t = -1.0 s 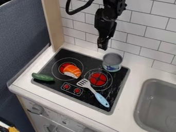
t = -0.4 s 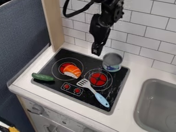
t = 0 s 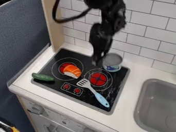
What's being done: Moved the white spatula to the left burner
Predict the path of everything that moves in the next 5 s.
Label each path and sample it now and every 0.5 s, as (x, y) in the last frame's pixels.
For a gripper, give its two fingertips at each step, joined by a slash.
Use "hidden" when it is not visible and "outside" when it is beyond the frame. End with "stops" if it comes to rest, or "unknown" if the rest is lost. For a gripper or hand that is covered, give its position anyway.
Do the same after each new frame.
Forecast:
white spatula with blue handle: (93, 92) (93, 92) (93, 92) (93, 92) (93, 92) (94, 88) (93, 87) (92, 87) (89, 82) (86, 76) (79, 73)
salmon sushi toy: (72, 71) (72, 71) (72, 71) (72, 71) (72, 71) (72, 71) (72, 71) (72, 71) (69, 68) (66, 66) (65, 64)
black robot gripper: (96, 66)/(102, 58) (95, 89)/(102, 80) (96, 104)/(103, 95) (96, 106)/(103, 96) (97, 105)/(102, 99) (97, 102)/(102, 96) (96, 99)/(101, 93) (95, 97)/(100, 91) (93, 92)/(98, 86) (90, 86)/(95, 80) (85, 82)/(89, 77)

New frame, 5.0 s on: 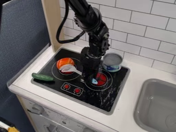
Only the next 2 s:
white spatula with blue handle: (79, 73) (76, 69) (73, 63) (73, 65) (73, 68)
salmon sushi toy: (65, 64) (63, 61) (62, 56) (61, 54) (61, 54)
black robot gripper: (85, 82)/(89, 77) (82, 78)/(86, 73) (80, 72)/(84, 67) (80, 73)/(84, 68) (79, 77)/(83, 72)

